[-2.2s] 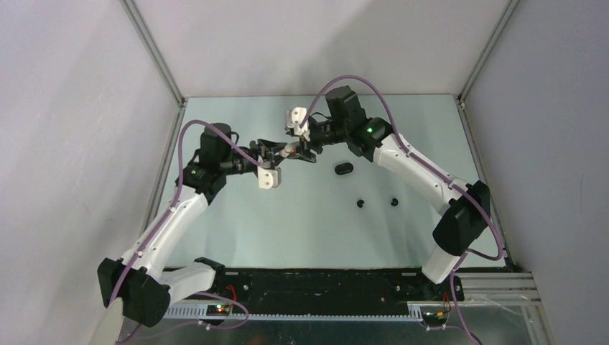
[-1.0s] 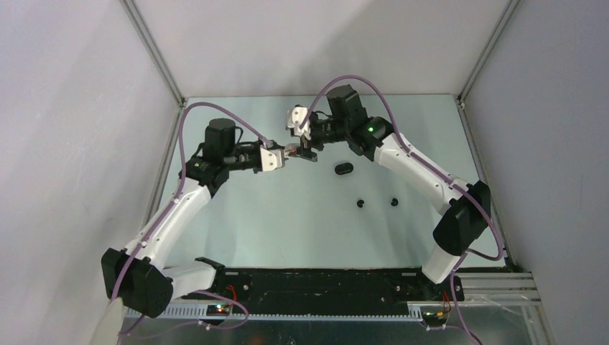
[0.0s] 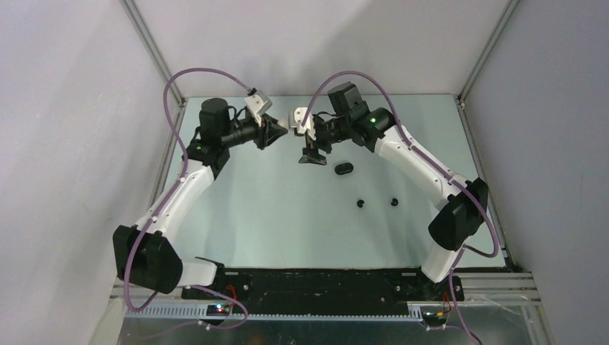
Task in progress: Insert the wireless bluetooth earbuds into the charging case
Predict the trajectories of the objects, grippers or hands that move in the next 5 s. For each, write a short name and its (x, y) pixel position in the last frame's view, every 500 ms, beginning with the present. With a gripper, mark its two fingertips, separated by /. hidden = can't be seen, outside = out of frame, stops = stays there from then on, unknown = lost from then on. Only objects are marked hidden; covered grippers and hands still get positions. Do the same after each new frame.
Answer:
white charging case: (283, 124) (277, 140) (271, 160) (267, 168) stops
black charging case: (344, 169) (344, 169) (344, 169) (344, 169) (342, 170) (333, 178) (324, 184) (318, 185) (313, 185) (309, 186) (306, 188)
robot's left gripper: (284, 125)/(287, 129) (279, 135)/(283, 136) (267, 161)/(270, 159) (261, 172)/(269, 165) (247, 168)/(261, 159) (241, 157)/(255, 151) (238, 150)/(252, 146) (233, 153)/(248, 149) (233, 156)/(248, 153) stops
robot's right gripper: (299, 161)/(297, 137) (327, 152)/(330, 131) (347, 172)/(347, 156) (350, 171)/(348, 156) (353, 176)/(349, 161) (340, 196)/(335, 182) (342, 178)/(338, 163) (328, 182)/(318, 167) (326, 188)/(316, 173) (301, 191)/(291, 174) (306, 193)/(296, 178)

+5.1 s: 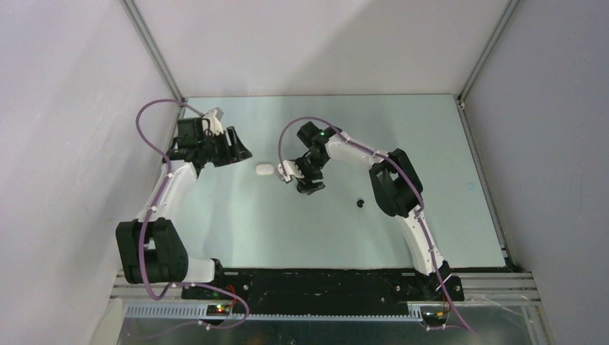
black charging case: (305, 188) (307, 190) (308, 190) (309, 191) (306, 165) (303, 145) stops
robot's left gripper: (237, 158)/(250, 154) (238, 161)/(251, 157) (238, 163)/(252, 158) (240, 162)/(253, 158) (277, 147)/(287, 149) (294, 140)/(302, 145) (301, 141)/(304, 143) (302, 140)/(305, 143) (304, 139)/(306, 140) (304, 139)/(305, 141) (300, 142)/(302, 148)
robot's right gripper: (308, 194)/(298, 179) (327, 196)/(320, 182) (316, 198)/(314, 184) (314, 196)/(312, 187) (314, 158)/(314, 147) (311, 151)/(313, 139) (305, 149)/(306, 138) (304, 147)/(306, 136) (304, 145)/(306, 133) (308, 145)/(311, 125) (304, 161)/(303, 144)

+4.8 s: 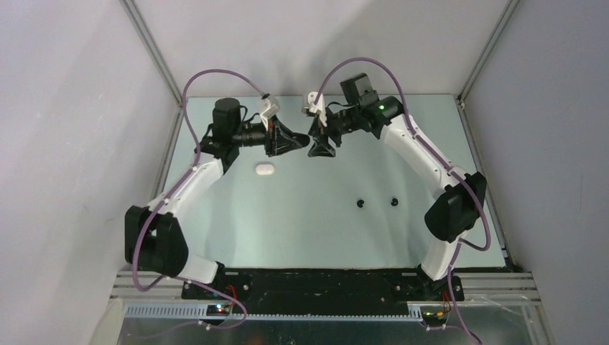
robot's left gripper: (301, 140)/(303, 145) (300, 144)/(301, 150) (297, 141)/(299, 148) (296, 140)/(298, 147) (296, 136)/(298, 142) (298, 134)/(300, 139) (298, 134)/(300, 138) (299, 134)/(301, 139) (293, 130)/(302, 140) (288, 122)/(296, 134) (290, 125)/(294, 131)
robot's right gripper: (308, 155)/(308, 136) (302, 150)/(303, 139) (304, 144)/(305, 135) (304, 141)/(305, 135) (304, 135)/(305, 130) (305, 130)/(308, 122) (300, 131)/(303, 121) (298, 125)/(299, 123) (298, 125)/(299, 123) (296, 129)/(297, 127) (294, 130)/(294, 128)

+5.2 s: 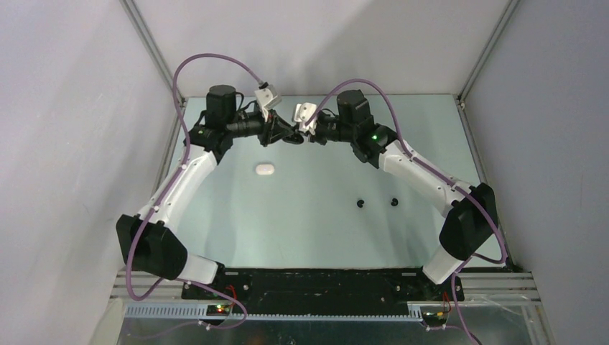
black charging case: (293, 137) (297, 144) (295, 148) (294, 149) (295, 149) (297, 149) (299, 153) stops
robot's left gripper: (291, 127)/(293, 131) (293, 132)/(293, 134) (292, 137)/(292, 138) (291, 139)/(291, 139) (291, 138)/(291, 138) (291, 135)/(292, 138) (288, 128)/(295, 137) (292, 140)/(298, 145) (295, 147)/(297, 149) stops
robot's right gripper: (294, 130)/(294, 128) (294, 136)/(295, 126) (305, 141)/(307, 130) (302, 147)/(305, 134) (303, 147)/(305, 140) (304, 144)/(304, 144) (308, 147)/(308, 147) (303, 146)/(303, 146) stops

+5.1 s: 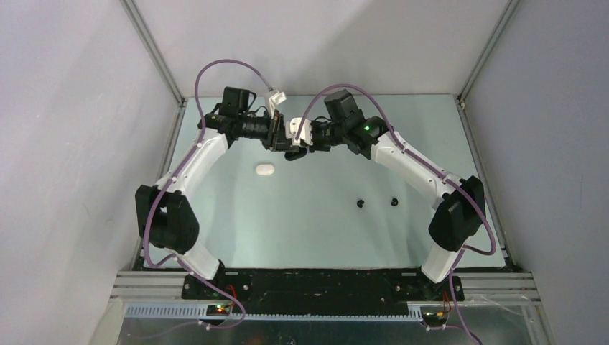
robot's right gripper: (300, 143)/(300, 143) (299, 144)/(299, 141) (306, 132)/(309, 120) (365, 166)/(368, 162) (406, 193)/(410, 194) (395, 198)/(400, 199) (393, 199)/(397, 200) (390, 199)/(395, 200) (389, 200)/(393, 202) (390, 203)/(393, 204) (393, 201)/(394, 202)

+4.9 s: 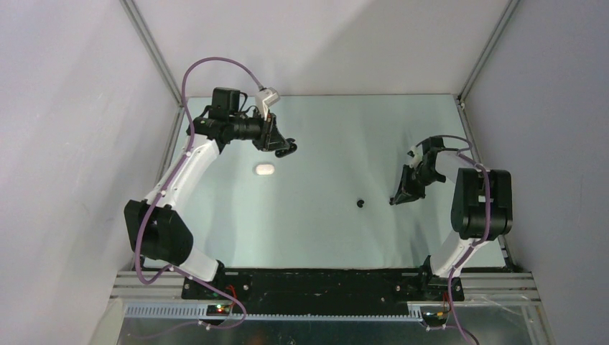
black charging case: (285, 149) (285, 150) (285, 150) (288, 148) (297, 147) (302, 149) (299, 146) (299, 145) stops
black earbud: (392, 201) (389, 200) (389, 199) (375, 180) hidden hidden hidden hidden hidden hidden hidden
robot's left gripper: (286, 143)/(289, 145) (286, 144)/(289, 147) (286, 144)/(289, 147) (288, 145)/(290, 147) (301, 143)/(302, 146) (306, 143)/(308, 147) (306, 144)/(308, 147) (307, 143)/(309, 146) (308, 142)/(310, 144) stops
robot's right gripper: (393, 202)/(395, 202) (391, 200)/(392, 201) (390, 198)/(391, 199) (383, 182)/(383, 182) (346, 156)/(346, 156) (318, 146)/(318, 146) (309, 146)/(309, 146) (312, 150)/(312, 150) (311, 149)/(311, 149) (310, 147)/(310, 147) (311, 144)/(311, 144)

